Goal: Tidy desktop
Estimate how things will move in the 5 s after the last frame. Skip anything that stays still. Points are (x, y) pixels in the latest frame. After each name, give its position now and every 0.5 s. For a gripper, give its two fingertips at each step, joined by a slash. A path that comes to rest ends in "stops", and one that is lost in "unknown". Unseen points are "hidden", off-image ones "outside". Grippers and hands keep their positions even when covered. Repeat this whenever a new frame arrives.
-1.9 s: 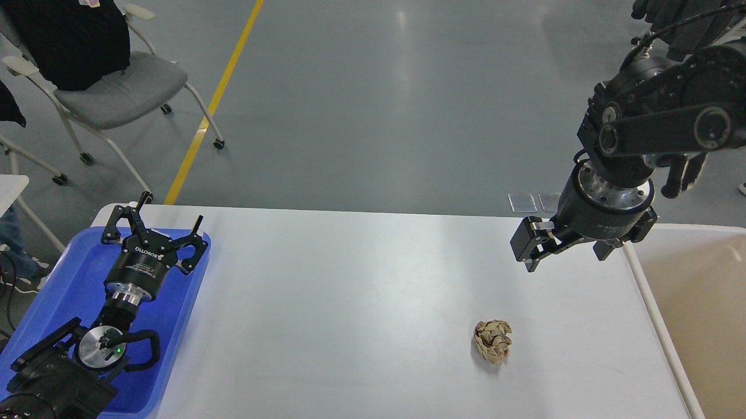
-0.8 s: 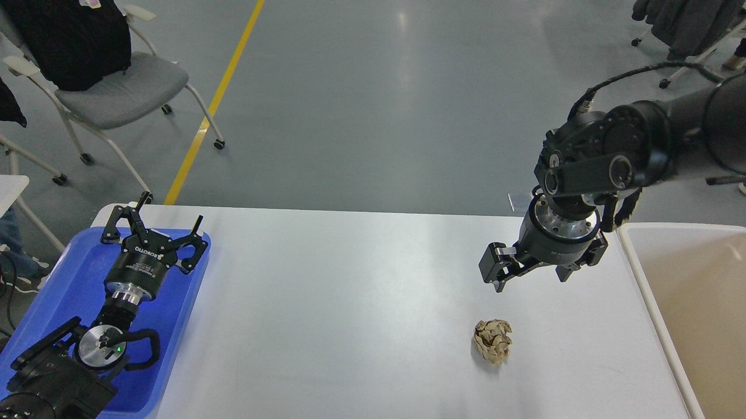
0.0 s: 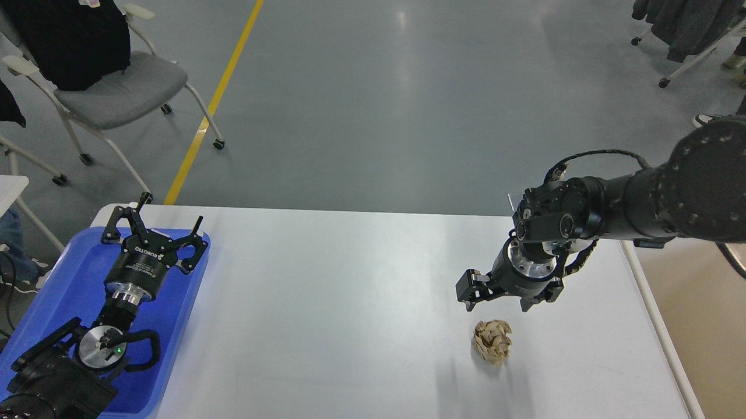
crumpled brown paper ball: (492, 341) (492, 341) (494, 342) (498, 339) (497, 336) (497, 331) (496, 326) (518, 289) (563, 233) (642, 160) (735, 102)
robot's right gripper: (464, 301)/(513, 304) (471, 321)/(517, 326) (475, 326)/(521, 331) (471, 325)/(512, 332) (474, 321)/(507, 326) (490, 326)/(490, 326) (486, 316)/(486, 316) (495, 273)/(495, 273) (536, 211)/(536, 211) (626, 106)/(626, 106) outside

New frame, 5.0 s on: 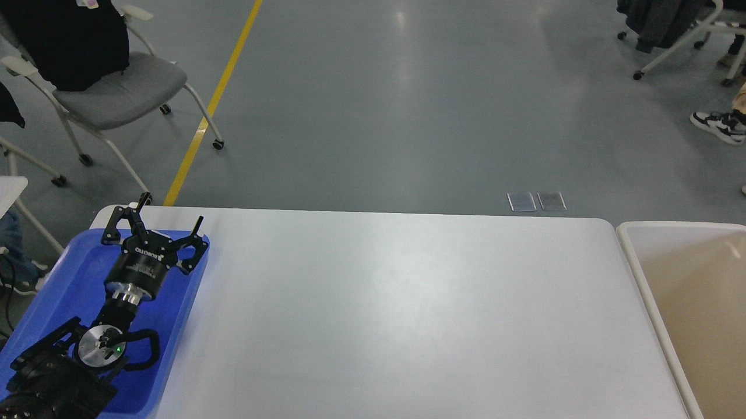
crumpled brown paper ball: (742, 98) hidden hidden (741, 319) (728, 336) hidden hidden hidden hidden hidden hidden
robot's right gripper: outside outside outside outside outside outside outside/(738, 299) (658, 172)/(638, 215) (556, 131)/(530, 172) (499, 161)/(471, 199) (493, 195)/(464, 232)

